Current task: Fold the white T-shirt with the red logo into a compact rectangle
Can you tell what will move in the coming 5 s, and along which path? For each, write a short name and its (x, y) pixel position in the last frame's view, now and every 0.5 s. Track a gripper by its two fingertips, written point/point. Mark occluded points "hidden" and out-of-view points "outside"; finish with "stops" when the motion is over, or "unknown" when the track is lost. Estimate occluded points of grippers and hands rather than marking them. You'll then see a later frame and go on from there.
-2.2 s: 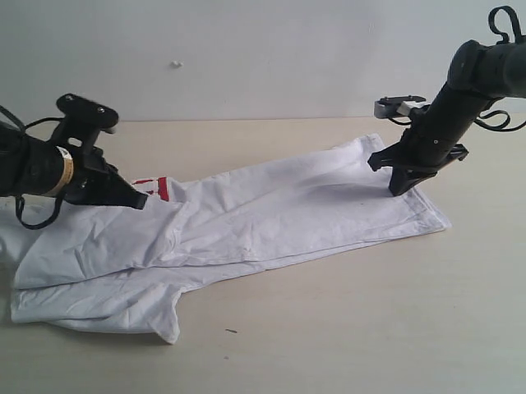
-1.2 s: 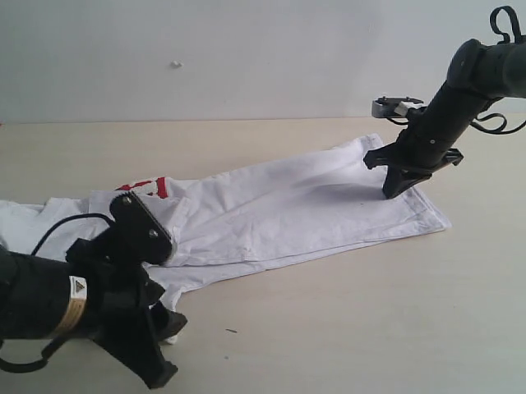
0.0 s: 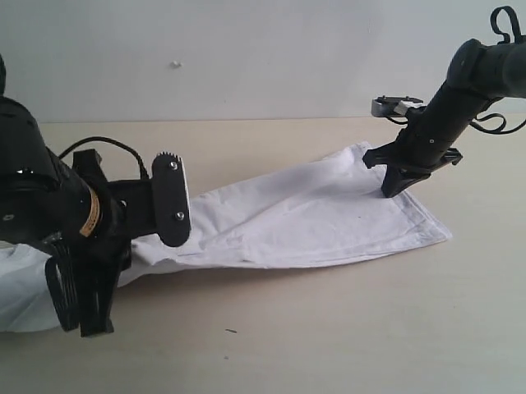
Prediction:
white T-shirt with red logo: (215, 235) (205, 263) (205, 263) (205, 263) (205, 263) (205, 261) (213, 251) stops
robot's left gripper: (124, 252)/(125, 267) (117, 290)/(115, 314) (119, 392)/outside outside outside outside (106, 251)/(106, 255) (112, 216)/(112, 220) (95, 194)/(100, 216) (121, 243)/(126, 252) (109, 284)/(109, 285)

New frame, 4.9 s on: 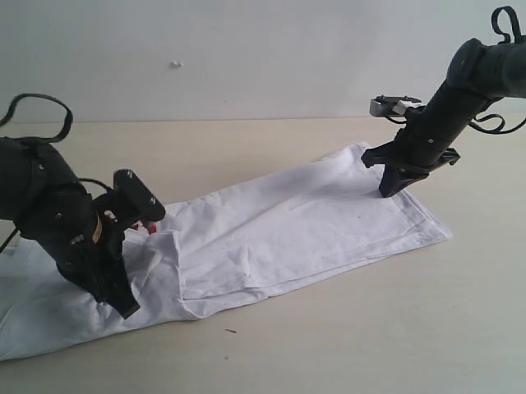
white T-shirt with red logo: (215, 250) (215, 250) (215, 250) (213, 241) (212, 233) (212, 232) (212, 232) (212, 232) (212, 231) (212, 229) (241, 213)
robot's left gripper: (111, 283)/(112, 284) (117, 227)/(118, 228) (31, 283)/(31, 283) (25, 292)/(26, 292) (26, 225)/(26, 225) outside outside outside outside/(17, 239) outside/(6, 220) (116, 121)/(121, 117)
robot's right gripper: (382, 194)/(382, 194) (382, 192)/(382, 192) (394, 160)/(395, 160) (399, 192)/(399, 192) (399, 190)/(399, 189) (382, 187)/(382, 187) (382, 228)/(383, 228) (382, 228)/(382, 228) (381, 228)/(382, 228) (380, 226)/(380, 226) (377, 147)/(377, 147)

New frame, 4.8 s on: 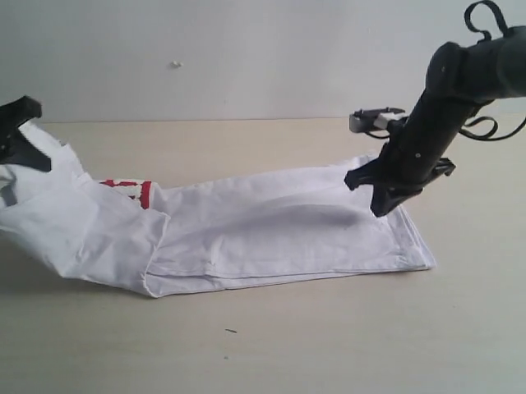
white T-shirt with red logo: (210, 222) (277, 202) (321, 216) (349, 231) (354, 236) (354, 235) (355, 232) (363, 211) (361, 221) (355, 226) (355, 227)
robot's left gripper: (48, 170)/(53, 167) (204, 80)/(210, 76) (379, 176)/(386, 176) (379, 172)/(422, 178) (261, 137)/(298, 146) (176, 133)/(214, 140) (172, 126)/(210, 133) (173, 123)/(211, 131) (175, 116)/(213, 125) (172, 126)/(209, 137) (168, 138)/(205, 149)
robot's right gripper: (374, 214)/(374, 214) (397, 88)/(406, 89) outside (405, 6)/(426, 11) (423, 109)/(446, 113) (441, 254)/(478, 264) (413, 237)/(436, 246) (402, 153)/(405, 153) (393, 161)/(407, 155) (393, 195)/(425, 196) (436, 236)/(477, 234)

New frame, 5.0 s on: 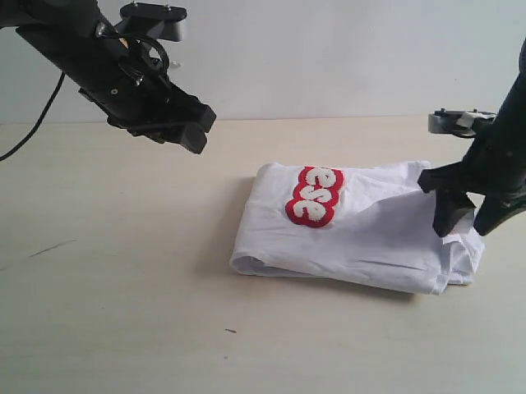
white T-shirt with red logo: (355, 227) (355, 227) (355, 227) (355, 227) (355, 227) (355, 229) (357, 236) (358, 237) (358, 233) (358, 227) (361, 214)
robot's right gripper: (431, 230)/(472, 230) (451, 231)/(493, 227) (429, 198)/(469, 198) (416, 246)/(454, 246) (387, 234)/(415, 235) (430, 260)/(431, 260) (418, 274)/(450, 272) (458, 232)/(502, 235) (427, 241)/(469, 258) (456, 197)/(462, 199) (431, 142)/(440, 142)

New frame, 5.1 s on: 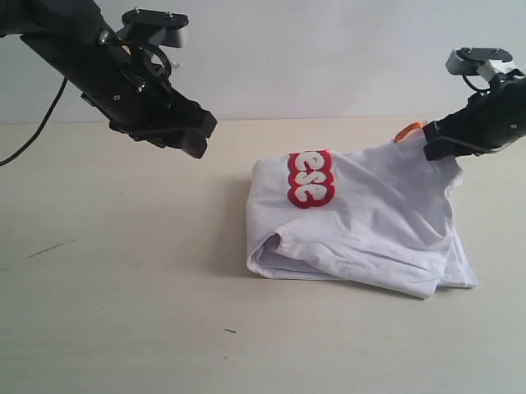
robot's left gripper: (169, 143)/(205, 154) (173, 154)/(205, 167) (220, 178)/(220, 178) (305, 222)/(306, 223) (264, 279)/(265, 279) (272, 233)/(272, 233) (273, 232)/(273, 232) (231, 153)/(232, 154) (208, 144)/(208, 144) (204, 132)/(205, 133) (204, 135)/(205, 135)
robot's right gripper: (423, 154)/(440, 153) (435, 110)/(459, 108) (353, 181)/(353, 181) (367, 197)/(368, 197) (371, 198)/(371, 198) (417, 180)/(417, 180) (413, 159)/(413, 159) (317, 207)/(318, 207) (316, 191)/(317, 191) (308, 258)/(308, 258) (392, 239)/(392, 238)

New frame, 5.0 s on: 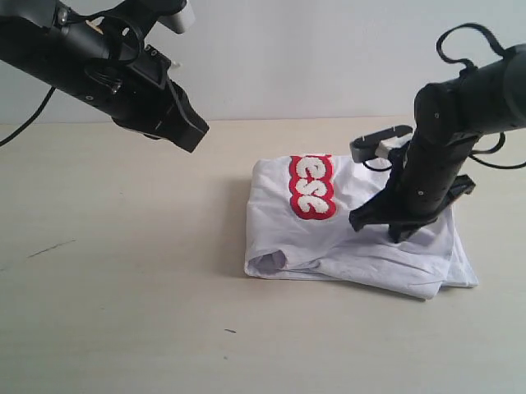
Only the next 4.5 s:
white T-shirt with red logo: (359, 224) (359, 224) (359, 224) (333, 228) (307, 231) (287, 234) (277, 236) stops
robot's left gripper: (204, 135)/(205, 135) (204, 134)/(205, 135) (206, 134)/(206, 134) (206, 133)/(206, 134) (206, 128)/(207, 129) (206, 128)/(207, 129) (204, 130)/(205, 130) (203, 132)/(204, 133) (177, 68)/(178, 69) outside
robot's right gripper: (392, 239)/(392, 238) (366, 203)/(366, 203) (361, 202)/(361, 202) (365, 209)/(365, 209) (319, 215)/(319, 214) (288, 225)/(288, 225) (282, 208)/(283, 208) (293, 148)/(293, 148) (338, 94)/(338, 94) outside

